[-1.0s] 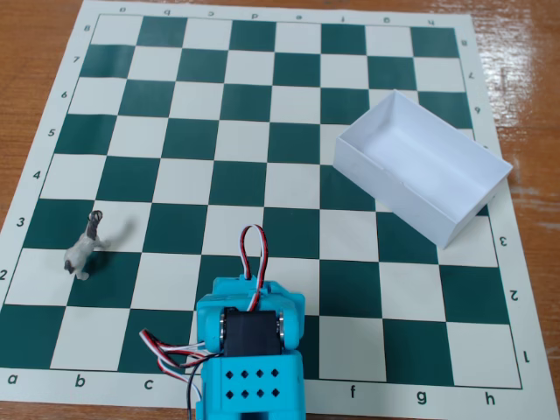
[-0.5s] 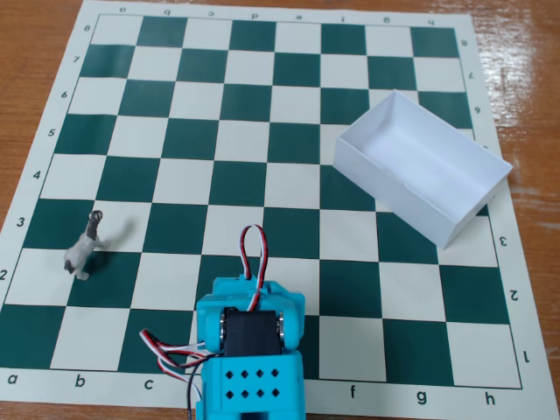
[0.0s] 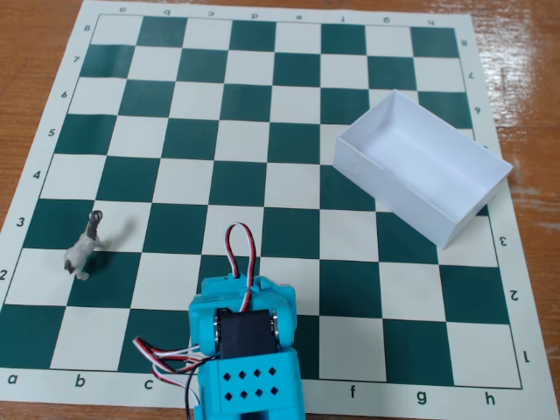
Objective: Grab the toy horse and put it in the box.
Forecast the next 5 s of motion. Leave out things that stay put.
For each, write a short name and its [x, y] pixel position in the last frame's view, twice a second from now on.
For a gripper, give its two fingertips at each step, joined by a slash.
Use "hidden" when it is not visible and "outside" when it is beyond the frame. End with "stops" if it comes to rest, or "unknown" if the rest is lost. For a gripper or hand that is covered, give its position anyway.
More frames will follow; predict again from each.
gray toy horse: [83, 248] [83, 248] [83, 248] [83, 248] [83, 248] [83, 248] hidden hidden hidden [279, 148] [350, 146]
gripper: outside outside [192, 356]/[229, 334] [162, 304]/[199, 285] [193, 370]/[238, 351] [177, 362]/[222, 340] [161, 345]/[204, 323] [155, 340]/[163, 336] [175, 330]/[184, 326] [241, 294]/[249, 295] [334, 203]/[341, 205]

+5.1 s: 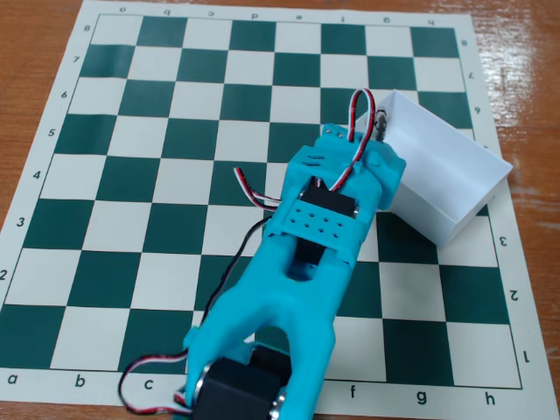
gray toy horse: [367, 145] [397, 141] [408, 136] [421, 167] [431, 192] stops
gripper: [347, 190]/[354, 192] [392, 146]/[398, 148] [404, 140]/[410, 143] [405, 137]/[441, 151] [317, 216]/[357, 230] [263, 372]/[306, 381] outside stops

